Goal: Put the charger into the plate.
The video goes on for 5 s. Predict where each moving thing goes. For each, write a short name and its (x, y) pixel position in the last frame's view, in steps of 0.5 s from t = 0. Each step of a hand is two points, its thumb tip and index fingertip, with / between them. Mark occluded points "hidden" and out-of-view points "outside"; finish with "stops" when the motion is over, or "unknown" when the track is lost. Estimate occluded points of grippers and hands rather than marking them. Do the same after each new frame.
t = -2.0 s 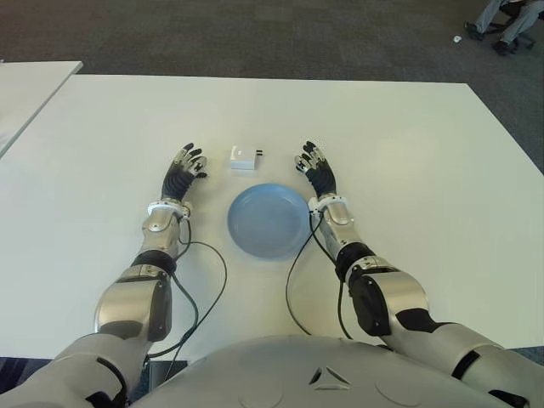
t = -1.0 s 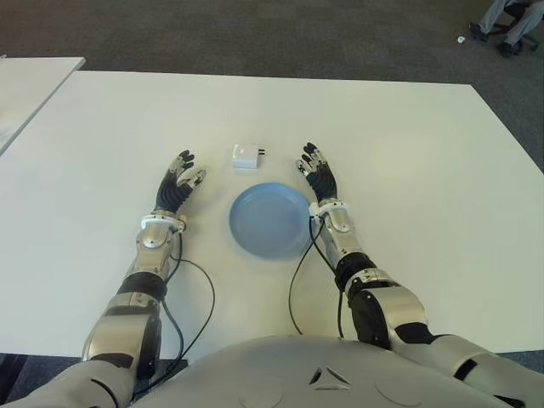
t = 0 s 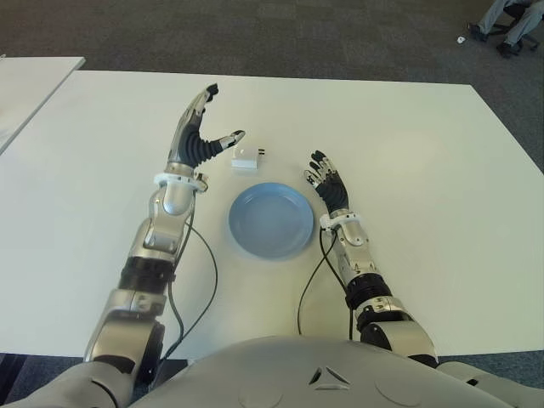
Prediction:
left robot hand: (244, 133)/(216, 85) (255, 125)/(231, 69) (259, 141)/(245, 86) (252, 167)/(255, 123) (243, 181)/(254, 145) (240, 179)/(254, 151) (237, 179)/(252, 152) (229, 182)/(243, 156) (190, 204)/(211, 177) (173, 214)/(195, 187) (185, 206)/(205, 174)

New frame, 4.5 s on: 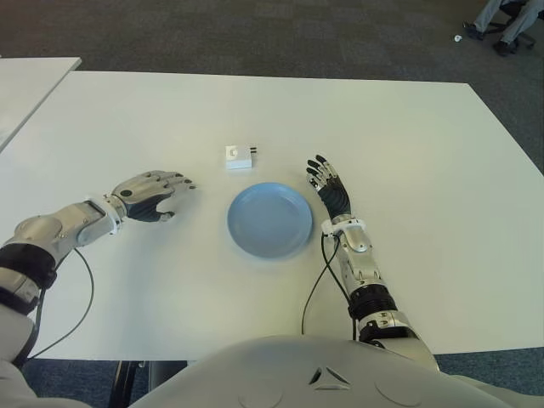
left robot hand: (173, 214)/(195, 187) (185, 206)/(205, 174) (196, 197)/(215, 161) (208, 191)/(226, 153) (222, 190)/(237, 152) (235, 188)/(249, 151) (242, 185)/(254, 157) (243, 185)/(256, 158) (242, 186)/(255, 159) (237, 189)/(250, 162) (230, 198)/(243, 170)

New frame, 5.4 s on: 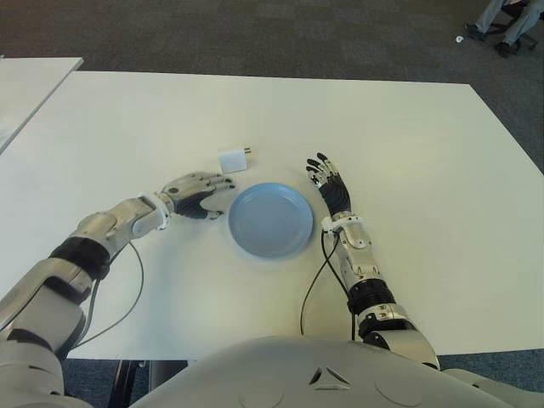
white charger: (234, 161) (234, 168) (234, 173) stops
left robot hand: (223, 213)/(235, 186) (205, 229)/(221, 200) (196, 233)/(213, 203) (198, 221)/(216, 187) (200, 210)/(218, 171) (207, 193)/(217, 152) (217, 175)/(212, 131) (226, 156)/(208, 110) (233, 164)/(214, 127) (241, 173)/(220, 144) (245, 181)/(224, 157)

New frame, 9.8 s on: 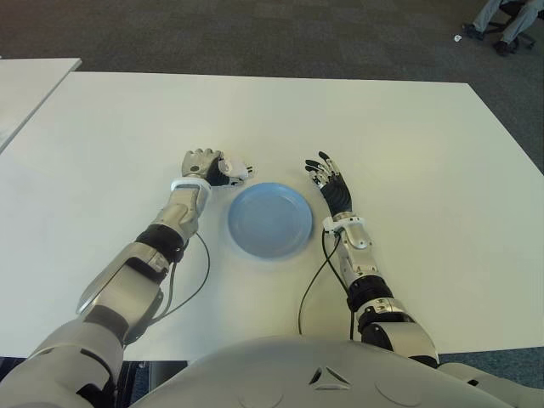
white charger: (234, 168) (233, 162) (232, 155) (238, 152) (246, 155) (265, 186) (274, 204) (274, 204) (272, 203) (271, 204) (277, 204)
left robot hand: (241, 181)/(223, 155) (243, 175)/(222, 148) (244, 169)/(221, 141) (250, 169)/(227, 138) (258, 173)/(235, 140) (274, 204)/(256, 170) (281, 222)/(267, 187) (281, 222)/(270, 187) (280, 222)/(275, 186) (279, 225)/(275, 186) (283, 222)/(280, 178)

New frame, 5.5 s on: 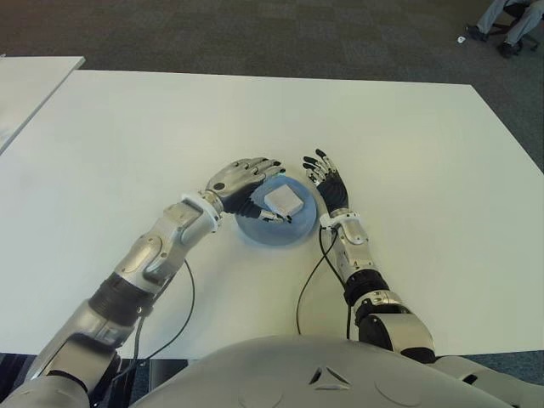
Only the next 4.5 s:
left robot hand: (286, 219)/(284, 170) (285, 200)/(286, 139) (283, 179)/(277, 112) (268, 175)/(257, 121) (249, 176)/(233, 138) (235, 177)/(215, 152) (237, 182)/(217, 155) (239, 188)/(220, 157) (235, 193)/(216, 162) (235, 200)/(214, 167)
right robot hand: (308, 171)/(316, 150) (308, 171)/(316, 150) (308, 171)/(316, 150) (309, 171)/(317, 150) (310, 172)/(319, 151) (312, 173)/(320, 153) (315, 176)/(322, 155) (318, 178)/(325, 157) (321, 181)/(328, 159) (324, 183)/(333, 162)

